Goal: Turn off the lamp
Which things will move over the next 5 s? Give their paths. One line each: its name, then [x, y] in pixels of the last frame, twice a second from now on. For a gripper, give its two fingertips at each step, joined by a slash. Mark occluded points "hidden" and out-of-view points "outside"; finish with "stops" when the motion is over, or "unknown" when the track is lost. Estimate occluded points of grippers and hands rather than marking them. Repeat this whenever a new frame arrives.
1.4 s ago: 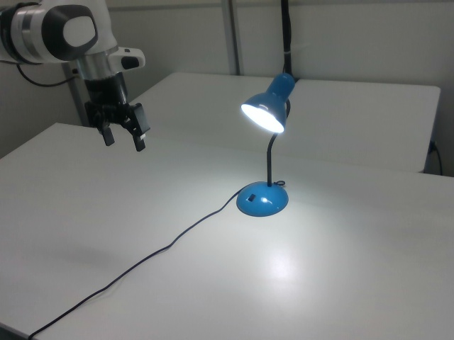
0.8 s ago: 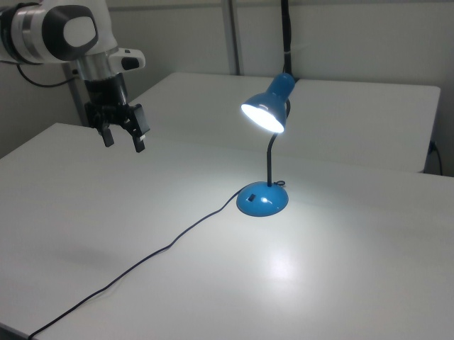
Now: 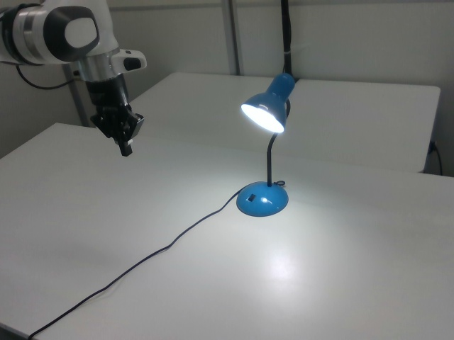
gripper: [130, 154]/[129, 154] [159, 159]/[158, 159] [207, 173]/[206, 173] [229, 183]/[228, 183] [243, 190]/[243, 190] [250, 198]/[250, 198] [251, 201]/[251, 200] [251, 202]/[250, 202] [241, 203]/[241, 203] [185, 179]/[183, 178] [158, 157]/[149, 156]

